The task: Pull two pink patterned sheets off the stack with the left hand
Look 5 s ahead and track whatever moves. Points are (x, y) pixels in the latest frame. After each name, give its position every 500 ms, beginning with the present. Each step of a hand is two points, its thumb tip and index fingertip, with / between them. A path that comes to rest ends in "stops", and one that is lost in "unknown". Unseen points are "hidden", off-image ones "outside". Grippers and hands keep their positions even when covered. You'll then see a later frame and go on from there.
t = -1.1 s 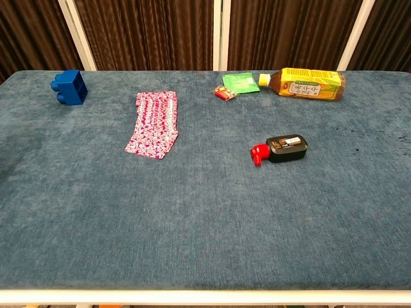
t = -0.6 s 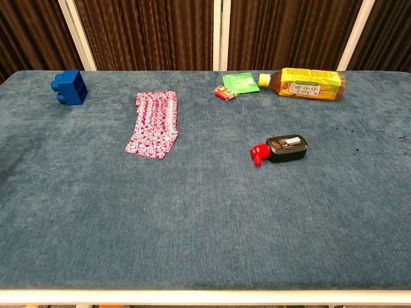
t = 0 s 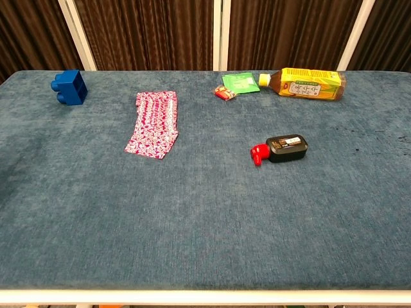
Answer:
pink patterned card: (148, 146) (148, 146) (148, 146) (148, 146) (148, 145) (143, 141) (126, 141) (98, 141) (76, 141) (72, 141) hidden
pink patterned card: (150, 143) (150, 143) (150, 143) (150, 143) (150, 142) (148, 139) (143, 138) stops
left robot hand: outside (13, 135)/(49, 90) (73, 150)/(106, 115) (113, 166)/(142, 137) (122, 167)/(147, 143) (120, 165)/(144, 141) (102, 166)/(127, 141) (74, 166)/(99, 141) (54, 158)/(78, 137) (84, 148)/(108, 126) (117, 155)/(139, 133)

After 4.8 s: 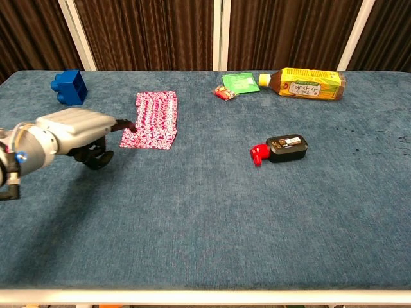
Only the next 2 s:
pink patterned card: (143, 137) (143, 137) (141, 153) (134, 173) (123, 190)
left robot hand: (113, 153)/(136, 131) (122, 157)/(144, 137) (117, 177)/(144, 155) (103, 199)/(135, 175) (89, 207)/(125, 185)

